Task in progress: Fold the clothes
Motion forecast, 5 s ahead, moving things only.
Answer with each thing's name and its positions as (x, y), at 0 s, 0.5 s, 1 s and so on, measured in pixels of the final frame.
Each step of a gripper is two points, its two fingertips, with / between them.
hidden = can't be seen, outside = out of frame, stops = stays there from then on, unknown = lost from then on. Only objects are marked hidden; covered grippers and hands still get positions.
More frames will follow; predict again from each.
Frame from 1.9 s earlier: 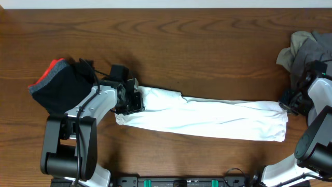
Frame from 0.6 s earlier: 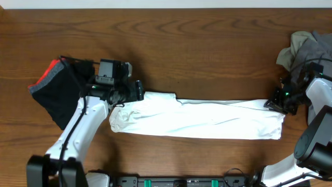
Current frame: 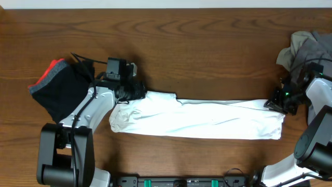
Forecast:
robot's left gripper: (135, 92)/(147, 90) (145, 91)/(146, 91) (140, 109)/(140, 109) (124, 111)/(130, 110) (126, 112)/(131, 111) (132, 111)/(142, 111) (153, 103)/(164, 106) (158, 102)/(162, 103) (173, 103)/(173, 103) (193, 113)/(193, 113) (189, 103)/(189, 103)

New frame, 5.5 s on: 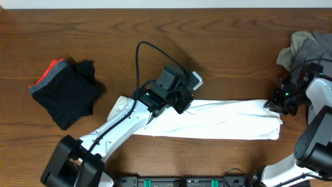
white t-shirt with green print: (196, 118) (196, 118) (196, 118) (196, 118) (194, 117) (192, 116) (193, 115) (198, 115) (204, 114) (210, 113) (201, 113)
robot's left gripper: (193, 95)/(193, 96) (187, 99)/(193, 107) (177, 90)/(178, 90) (190, 111)/(190, 112) (194, 116)/(194, 116) (184, 108)/(188, 109) (172, 116)/(178, 117) (166, 119)/(172, 120) stops
robot's right gripper: (265, 106)/(269, 109) (265, 106)/(269, 109) (265, 106)/(269, 108) (265, 106)/(269, 108) (265, 106)/(269, 109) (263, 106)/(273, 112) (263, 111)/(277, 118) (262, 114)/(272, 120) (279, 106)/(279, 107) (289, 104)/(289, 104) (245, 98)/(245, 98)

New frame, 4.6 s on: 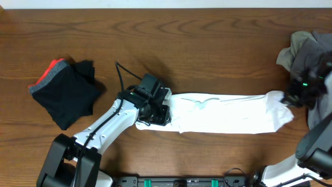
white t-shirt with green print: (212, 113) (200, 113) (196, 113) stops
robot's left gripper: (165, 119)/(171, 120) (165, 119)/(171, 120) (165, 120)/(171, 121) (165, 120)/(171, 121) (165, 120)/(171, 121) (165, 120)/(171, 121) (165, 120)/(171, 121) (165, 120)/(171, 121) (140, 105)/(155, 105) (136, 113)/(152, 112) (139, 112)/(154, 111)
robot's right gripper: (278, 102)/(278, 102) (240, 99)/(240, 99) (219, 105)/(226, 106) (207, 103)/(218, 103) (208, 103)/(219, 103) (214, 103)/(214, 103) (212, 92)/(212, 92) (214, 99)/(217, 99) (231, 91)/(237, 91) (233, 91)/(241, 92) (233, 92)/(241, 92)

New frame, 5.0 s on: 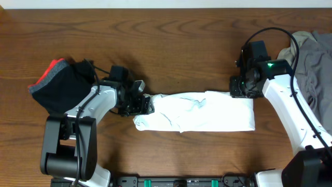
white t-shirt with green print: (195, 112) (196, 113) (188, 112) (153, 103) (163, 105) (169, 106) (170, 107) stops
robot's left gripper: (139, 112)/(154, 111) (149, 112)/(157, 113) (141, 115)/(141, 115) (116, 84)/(117, 84) (160, 94)/(161, 94) (183, 108)/(184, 108) (187, 107)/(195, 112) (157, 90)/(167, 94) (150, 101)/(159, 103) (151, 106)/(159, 107) (149, 120)/(157, 120)
robot's right gripper: (233, 92)/(241, 92) (233, 92)/(241, 93) (233, 94)/(241, 94) (240, 95)/(248, 96) (241, 95)/(249, 96) (241, 96)/(249, 97) (240, 96)/(249, 97) (223, 94)/(230, 94) (187, 89)/(191, 88) (171, 97)/(174, 98) (173, 102)/(176, 103)

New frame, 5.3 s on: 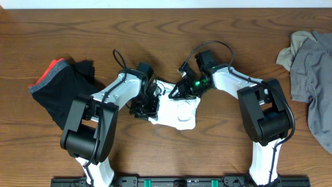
white t-shirt with green print: (173, 105) (176, 96) (176, 96) (176, 96) (175, 97) (176, 97) (177, 95) (179, 94) (179, 94) (175, 96) (173, 99)
robot's left gripper: (150, 119)/(158, 120) (149, 111)/(156, 112) (148, 79)/(159, 80) (161, 83)/(170, 84) (162, 82)/(171, 83) (159, 84)/(169, 86) (158, 96)/(161, 96) (154, 93)/(163, 93) (150, 68)/(165, 72) (145, 86)/(157, 88) (148, 111)/(153, 112)
robot's right gripper: (170, 96)/(175, 97) (175, 88)/(181, 88) (184, 86)/(189, 85) (179, 102)/(183, 101) (180, 112)/(184, 112) (180, 112)/(185, 112) (195, 97)/(201, 97) (201, 95)/(207, 95) (206, 88)/(212, 87) (197, 97)/(204, 95) (197, 102)/(204, 100)

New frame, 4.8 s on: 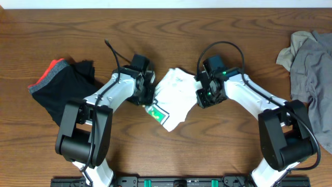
white t-shirt with green print: (173, 98) (172, 100) (172, 101) (172, 101) (174, 103) (151, 98) (107, 87) (89, 76) (78, 74) (73, 77) (71, 80)
robot's left gripper: (145, 102)/(151, 103) (139, 108)/(153, 109) (141, 83)/(161, 88) (152, 88)/(170, 91) (164, 94)/(168, 95) (148, 91)/(150, 91) (94, 81)/(95, 81) (88, 73)/(89, 73) (58, 69)/(59, 69) (53, 79)/(54, 79) (36, 99)/(52, 83)
robot's right gripper: (198, 103)/(204, 101) (198, 104)/(207, 101) (200, 106)/(209, 103) (200, 106)/(210, 104) (200, 107)/(210, 104) (206, 107)/(214, 106) (211, 107)/(220, 106) (211, 108)/(220, 107) stops

